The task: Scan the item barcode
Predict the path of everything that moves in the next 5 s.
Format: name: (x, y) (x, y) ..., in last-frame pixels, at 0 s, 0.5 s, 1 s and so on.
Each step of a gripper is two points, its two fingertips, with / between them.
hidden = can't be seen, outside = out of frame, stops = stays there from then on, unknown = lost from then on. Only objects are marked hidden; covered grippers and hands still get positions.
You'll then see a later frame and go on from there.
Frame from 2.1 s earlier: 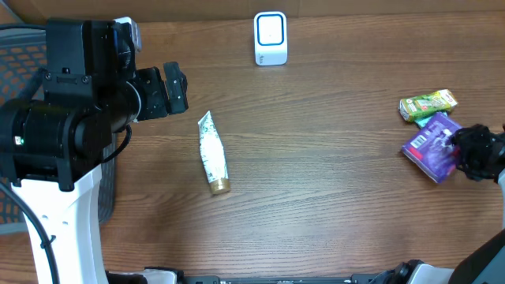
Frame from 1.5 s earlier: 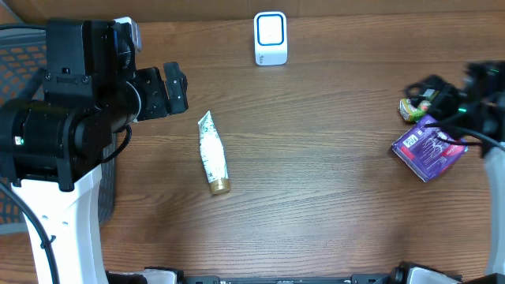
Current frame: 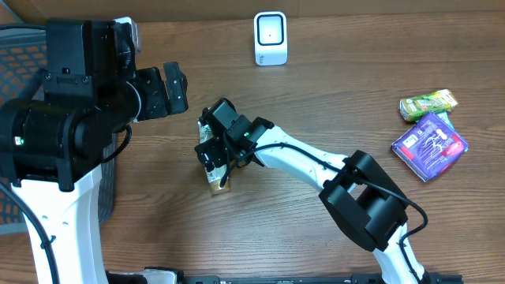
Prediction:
white tube with gold cap: (213, 154) (216, 151) (256, 132) (274, 128) (281, 130) (275, 134) (275, 134) (275, 134) (284, 133) (296, 121) (303, 114)
robot's right gripper: (201, 160)/(228, 144) (212, 161)/(223, 156) (255, 143)/(261, 141) (289, 129)/(294, 126) (275, 144)/(291, 136) (250, 133)/(273, 123) (252, 145)/(254, 145) (265, 160)/(266, 160) (287, 149)/(290, 148) (309, 116)/(309, 116) (289, 89)/(289, 89)

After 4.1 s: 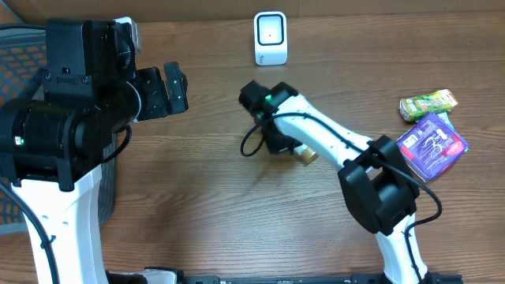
white tube with gold cap: (286, 133) (298, 118) (302, 114) (301, 118) (301, 124) (301, 124) (301, 124) (303, 124) (304, 124) (298, 124) (282, 141)
robot's right gripper: (294, 143)/(295, 143) (303, 110)/(303, 110) (292, 92)/(292, 92) (296, 127)/(296, 127) (310, 137)/(310, 137) (298, 118)/(315, 125) (293, 124)/(307, 133) (296, 133)/(317, 134) (297, 125)/(312, 132) (292, 124)/(299, 129) (282, 150)/(293, 148)

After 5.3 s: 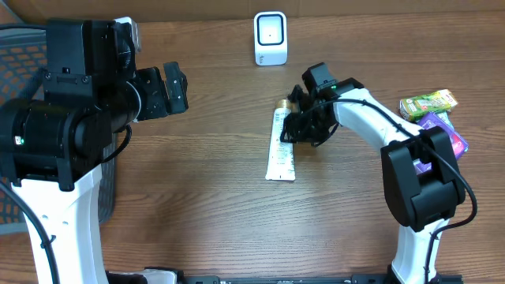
white tube with gold cap: (282, 141) (276, 144) (274, 145) (273, 145) (264, 144) (277, 151) (266, 166) (252, 180) stops
robot's right gripper: (282, 140)/(296, 139) (275, 146)/(284, 148) (272, 146)/(284, 149) (269, 147)/(281, 153) (266, 150)/(271, 154) (278, 156)/(283, 157) (273, 119)/(279, 116) (260, 151)/(276, 140) (240, 180)/(254, 164) (238, 183)/(249, 168) (236, 186)/(247, 173)

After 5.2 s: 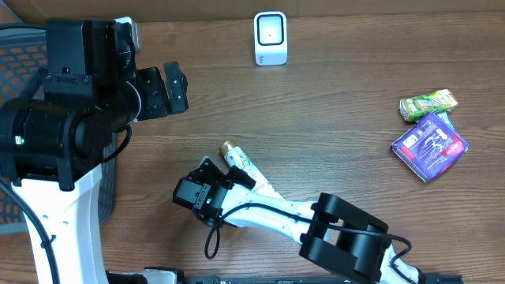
white tube with gold cap: (253, 177) (259, 169) (264, 163) (276, 147) (276, 147) (281, 147) (276, 153) (249, 161) (242, 163) stops
robot's right gripper: (236, 187)/(246, 174) (244, 180)/(250, 173) (256, 175)/(256, 175) (251, 165)/(262, 151) (254, 156)/(265, 140) (265, 148)/(276, 134) (264, 151)/(270, 144) (244, 136)/(251, 134) (254, 145)/(263, 141) (222, 173)/(235, 158) (234, 167)/(245, 152)

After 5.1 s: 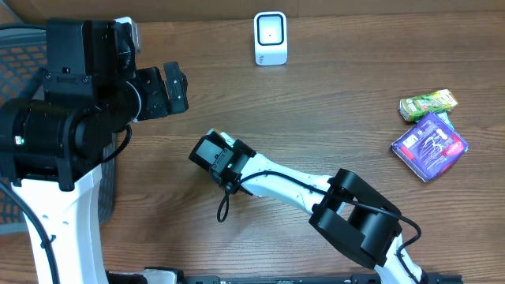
white tube with gold cap: (242, 163) (242, 163) (246, 160) (250, 148) (275, 105) (312, 74) (296, 70) (281, 65) (283, 40) (278, 43) (283, 45)
robot's right gripper: (233, 166)/(244, 152) (237, 166)/(246, 155) (242, 161)/(247, 157) (249, 146)/(251, 145) (277, 103)/(277, 103) (314, 75)/(313, 75) (315, 66)/(315, 66) (281, 66)/(283, 66) (282, 40)/(284, 40) (277, 47)/(278, 46) (283, 54)/(284, 54)

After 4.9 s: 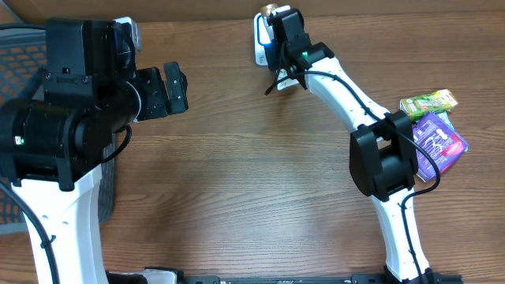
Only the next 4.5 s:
white tube with gold cap: (279, 46) (300, 41) (428, 77) (435, 107) (415, 123) (406, 126) stops
purple packet: (429, 147) (429, 147) (429, 147) (429, 148) (428, 164) stops
teal sachet: (435, 123) (435, 123) (435, 123) (436, 126) (448, 138) stops
robot's right gripper: (280, 48)/(281, 48) (306, 39)/(308, 39) (438, 74)/(440, 76) (437, 102)/(438, 103) (432, 109)/(437, 120) (438, 69)/(455, 88) (416, 146)/(458, 166) (407, 188)/(450, 210) (420, 162)/(468, 178) (406, 138)/(456, 135)

